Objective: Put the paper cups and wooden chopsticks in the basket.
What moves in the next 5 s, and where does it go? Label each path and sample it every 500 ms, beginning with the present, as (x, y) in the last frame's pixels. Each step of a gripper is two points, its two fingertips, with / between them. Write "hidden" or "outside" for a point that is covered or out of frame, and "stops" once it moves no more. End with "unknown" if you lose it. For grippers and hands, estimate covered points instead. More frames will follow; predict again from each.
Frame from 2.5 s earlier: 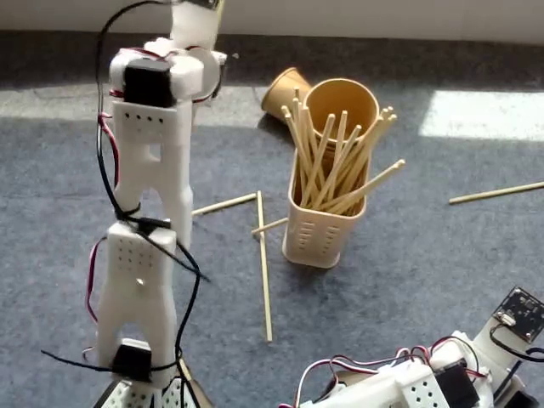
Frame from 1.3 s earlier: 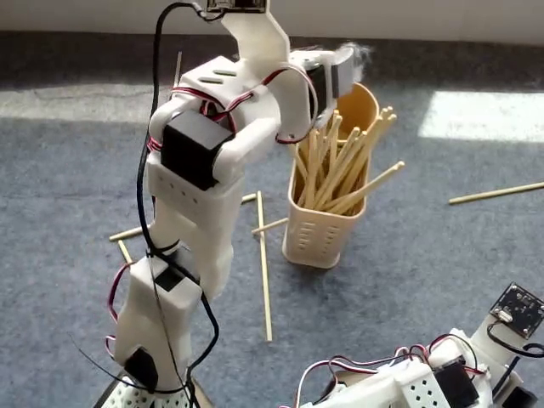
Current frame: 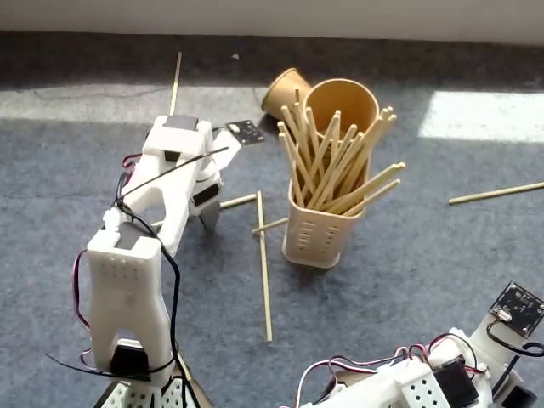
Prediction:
wooden chopstick: (184, 217) (225, 173) (270, 123) (314, 83) (333, 174) stops
wooden chopstick: (173, 105) (173, 105) (173, 105) (173, 105) (173, 105) (173, 105) hidden hidden hidden hidden (429, 41)
left gripper: (197, 201)/(211, 231) (233, 151)/(244, 171) (271, 91)/(282, 101) (309, 37)/(321, 37) (308, 56)/(357, 58) (99, 35)/(148, 32) (116, 73)/(155, 71) (150, 115)/(176, 115) (215, 115)/(235, 116) (296, 93)/(311, 96) (376, 72)/(388, 76)

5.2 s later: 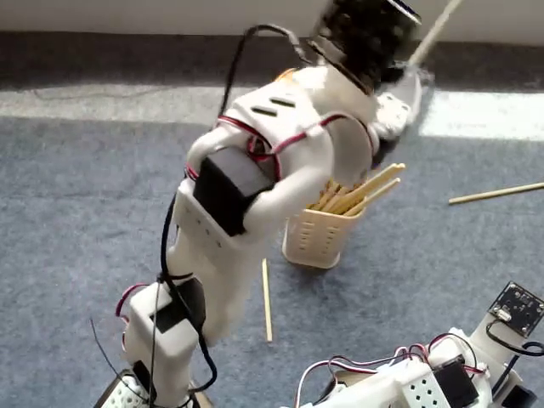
wooden chopstick: (429, 41) (424, 92) (272, 73) (255, 89) (348, 83) (407, 112) (384, 145) (371, 156) stops
wooden chopstick: (517, 190) (517, 190) (517, 190) (517, 190) (517, 190) (517, 190) (517, 190) (517, 190) (517, 190) (514, 185) (508, 178)
left gripper: (403, 65)/(413, 70) (380, 113)/(388, 122) (239, 107)/(249, 115) (222, 133)/(231, 140) (313, 127)/(322, 133) (368, 130)/(382, 140) (343, 110)/(366, 117) (212, 101)/(235, 103) (132, 132)/(155, 131) (131, 152)/(154, 151) (134, 154)/(157, 153)
right gripper: outside outside outside outside outside outside outside (513, 265)/(534, 280) (517, 219)/(538, 237) (513, 185)/(532, 200) (502, 178)/(517, 189)

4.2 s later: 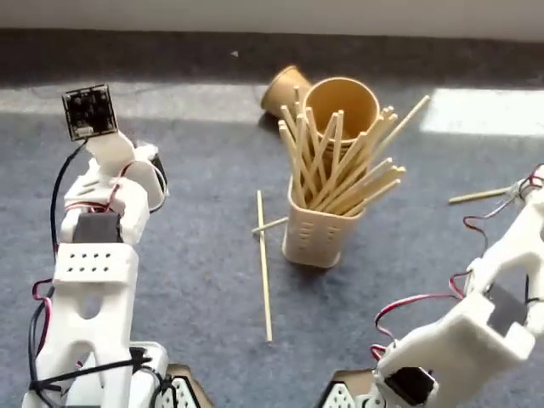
wooden chopstick: (517, 190) (511, 183) (506, 176) (503, 173) (503, 173) (503, 173) (503, 173) (503, 173) (502, 173) (505, 164) (529, 109)
left gripper: (129, 151)/(153, 150) (132, 153)/(155, 152) (135, 155)/(158, 153) (136, 156)/(158, 154) (136, 156)/(158, 154) (146, 159)/(168, 159) (153, 161)/(175, 162) stops
right gripper: (520, 189)/(541, 207) (509, 182)/(526, 196) (497, 175)/(511, 184) (525, 152)/(534, 159) (526, 142)/(542, 160) (499, 166)/(527, 181) (482, 185)/(514, 196) (477, 181)/(509, 191) (474, 178)/(499, 188) (488, 176)/(496, 182) (512, 121)/(520, 126)

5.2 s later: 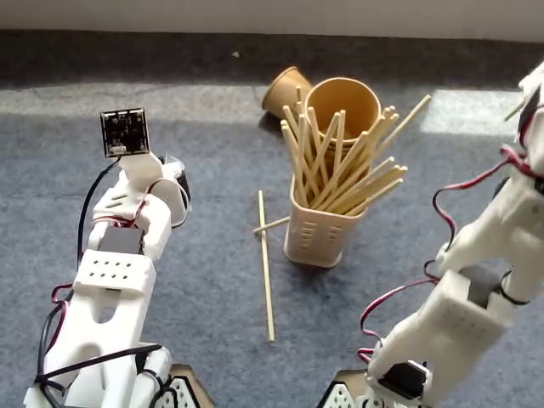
wooden chopstick: (541, 92) (538, 110) (513, 109) (472, 95) (425, 113) (395, 197) (414, 195) (413, 196) (413, 196) (416, 193) (416, 193)
left gripper: (153, 161)/(175, 162) (153, 161)/(175, 162) (154, 161)/(176, 162) (155, 161)/(177, 162) (156, 161)/(178, 162) (156, 161)/(178, 162) (159, 163)/(181, 164) (165, 167)/(187, 168) stops
right gripper: (532, 94)/(541, 99) (514, 124)/(525, 130) (480, 136)/(490, 141) (434, 133)/(443, 138) (397, 133)/(414, 138) (419, 139)/(468, 147) (445, 156)/(500, 165) (425, 188)/(474, 199) (398, 204)/(440, 209) (406, 202)/(440, 207) (400, 177)/(442, 178)

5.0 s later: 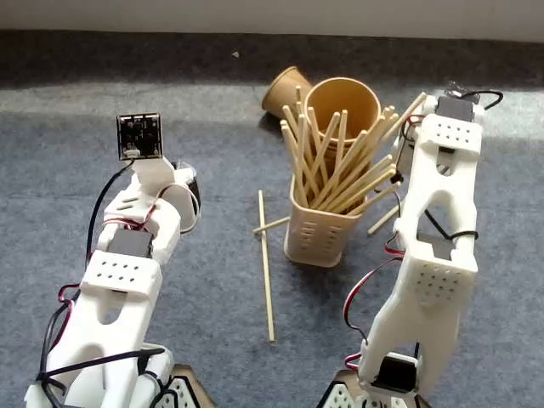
wooden chopstick: (335, 177) (335, 177) (335, 177) (335, 177) (335, 177) (335, 177) (336, 176) (343, 175) (348, 177) stops
wooden chopstick: (416, 193) (416, 193) (422, 194) (499, 76) (524, 94) (507, 151) (402, 81) (368, 94) (346, 159) (350, 176) (350, 176)
left gripper: (165, 167)/(187, 168) (165, 167)/(187, 168) (165, 167)/(187, 168) (165, 167)/(187, 168) (165, 167)/(187, 168) (165, 167)/(187, 168) (165, 167)/(187, 168) (165, 167)/(187, 168) (166, 168)/(188, 170) (178, 180)/(200, 184) (216, 212)/(237, 218)
right gripper: (400, 177)/(442, 178) (389, 206)/(428, 209) (405, 214)/(415, 218) (473, 102)/(481, 107) (485, 107)/(495, 114) (460, 164)/(470, 170) (353, 133)/(363, 137) (347, 136)/(365, 137) (374, 140)/(421, 138) (451, 197)/(509, 201) (410, 261)/(455, 268)

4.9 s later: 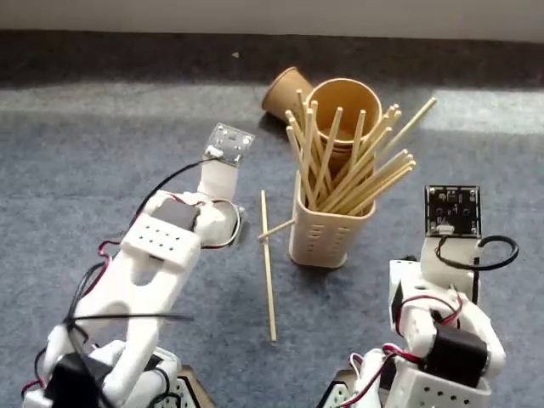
wooden chopstick: (378, 156) (377, 157) (376, 157) (376, 157) (376, 157) (376, 157) (376, 157) (376, 157) (376, 157) (376, 157) (361, 160)
wooden chopstick: (269, 266) (246, 264) (223, 261) (193, 212) (195, 141) (266, 143) (337, 146) (370, 155) (349, 176) (327, 197) (325, 197)
wooden chopstick: (320, 208) (310, 211) (301, 213) (295, 214) stops
left gripper: (216, 212)/(238, 219) (219, 209)/(235, 214) (221, 205)/(232, 208) (196, 157)/(204, 158) (179, 79)/(195, 81) (238, 55)/(271, 63) (297, 31)/(347, 45) (312, 42)/(366, 61) (260, 104)/(298, 128) (209, 167)/(230, 196) (213, 158)/(239, 197)
right gripper: (410, 258)/(456, 265) (410, 272)/(452, 279) (410, 286)/(448, 293) (408, 295)/(443, 302) (405, 295)/(439, 302) (403, 294)/(437, 301) (401, 293)/(435, 300) (400, 292)/(434, 299) stops

